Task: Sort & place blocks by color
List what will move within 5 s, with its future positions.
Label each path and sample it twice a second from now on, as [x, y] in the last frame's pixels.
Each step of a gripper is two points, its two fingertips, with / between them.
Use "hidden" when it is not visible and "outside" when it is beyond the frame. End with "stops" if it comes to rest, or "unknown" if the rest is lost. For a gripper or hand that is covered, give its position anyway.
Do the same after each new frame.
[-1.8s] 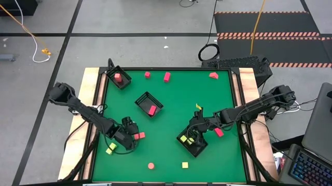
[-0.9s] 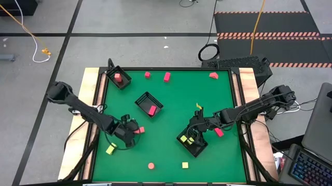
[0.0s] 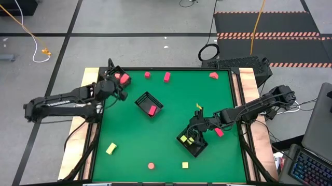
robot's left gripper: [122, 79]/[125, 82] [121, 75]/[124, 77] [117, 76]/[122, 79] [118, 76]/[125, 81] [134, 81]/[137, 86] [141, 98]/[141, 106] [144, 104]/[143, 111] [143, 108]/[142, 115] stops
robot's right gripper: [187, 135]/[188, 126] [187, 135]/[188, 126] [188, 135]/[187, 126] [187, 132]/[187, 123] [184, 119]/[188, 110] [185, 100]/[191, 94] [196, 83]/[202, 77] [205, 81]/[212, 76] [210, 83]/[215, 77] [211, 81]/[216, 75] [216, 97]/[221, 91]

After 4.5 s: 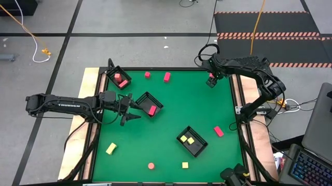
red rectangular block: [218, 131] [218, 131] [218, 131] [218, 131] [218, 132] [219, 131] [202, 120] [174, 105] [164, 104] [154, 102] [151, 102]
robot's left gripper: [143, 110]/[141, 117] [143, 109]/[142, 117] [143, 111]/[141, 118] [143, 112]/[141, 120] [142, 114]/[141, 122] [142, 114]/[141, 122] [143, 109]/[143, 118] [142, 97]/[144, 106] [141, 95]/[144, 103] [141, 96]/[143, 104] [143, 104]/[143, 113]
robot's right gripper: [211, 81]/[216, 75] [215, 95]/[220, 90] [215, 118]/[220, 112] [214, 131]/[221, 125] [216, 134]/[221, 130] [217, 132]/[220, 130] [200, 120]/[203, 117] [171, 105]/[171, 101] [156, 102]/[156, 98] [151, 105]/[152, 101] [152, 106]/[153, 100]

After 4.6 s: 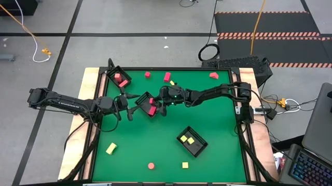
yellow rectangular block: [111, 148] [111, 148] [111, 148] [111, 148] [111, 148] [110, 148] [112, 147] [125, 144] [152, 139] [180, 134] [184, 134]
robot's left gripper: [141, 96]/[143, 104] [143, 109]/[143, 118] [139, 123]/[137, 132] [123, 128]/[127, 134] [107, 141]/[113, 147] [107, 144]/[113, 150] [110, 145]/[112, 148] [130, 137]/[131, 141] [165, 121]/[165, 126] [183, 130]/[182, 135] [186, 131]/[185, 137]
robot's right gripper: [151, 105]/[152, 100] [152, 106]/[153, 100] [160, 103]/[162, 95] [172, 95]/[175, 87] [179, 93]/[183, 85] [179, 95]/[182, 87] [179, 96]/[181, 88] [181, 97]/[184, 88] [190, 91]/[195, 84] [196, 86]/[202, 79] [196, 86]/[202, 79]

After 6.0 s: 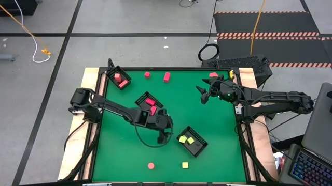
yellow rectangular block: [183, 139] [183, 139] [183, 139] [183, 139] [186, 142] [189, 145] [192, 148] stops
robot's left gripper: [173, 124]/[173, 134] [177, 124]/[177, 133] [179, 128]/[179, 138] [178, 127]/[178, 137] [185, 131]/[185, 140] [178, 119]/[178, 129] [168, 107]/[170, 117] [150, 98]/[152, 107] [142, 92]/[144, 101] [142, 92]/[143, 100] [141, 88]/[143, 97]
robot's right gripper: [196, 86]/[202, 80] [196, 86]/[202, 80] [196, 86]/[202, 80] [195, 87]/[201, 81] [195, 87]/[201, 81] [195, 89]/[200, 82] [195, 91]/[199, 84] [188, 90]/[193, 83] [177, 90]/[182, 83] [175, 96]/[177, 88] [176, 88]/[180, 81]

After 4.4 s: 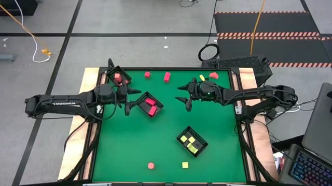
robot's left gripper: [142, 92]/[143, 101] [142, 90]/[143, 99] [144, 89]/[146, 97] [145, 91]/[148, 98] [144, 82]/[146, 90] [141, 75]/[143, 83] [140, 74]/[143, 82] [140, 76]/[142, 84] [140, 77]/[142, 85] stops
robot's right gripper: [175, 96]/[177, 88] [176, 91]/[180, 83] [176, 82]/[180, 75] [171, 91]/[174, 83] [174, 77]/[180, 69] [194, 62]/[200, 56] [207, 71]/[213, 66] [212, 76]/[216, 70] [213, 77]/[217, 71] [211, 82]/[214, 76] [208, 82]/[209, 79]

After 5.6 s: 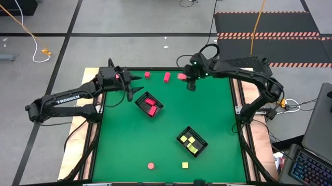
salmon triangular block: [182, 76] [170, 84] [163, 88] [160, 91] [159, 90] [159, 90] [155, 86] [144, 79] [136, 79] [128, 80] [122, 80]
robot's left gripper: [142, 78]/[144, 87] [152, 80]/[153, 90] [158, 81]/[160, 93] [159, 83]/[161, 95] [160, 86]/[161, 96] [160, 87]/[161, 93] [159, 86]/[160, 91] [140, 72]/[143, 76] [122, 67]/[126, 69] [118, 69]/[126, 72] [119, 67]/[130, 73]
robot's right gripper: [182, 80]/[183, 76] [168, 89]/[168, 85] [163, 91]/[163, 87] [160, 95]/[159, 90] [159, 94]/[159, 90] [159, 93]/[159, 89] [159, 92]/[159, 84] [163, 90]/[166, 80] stops

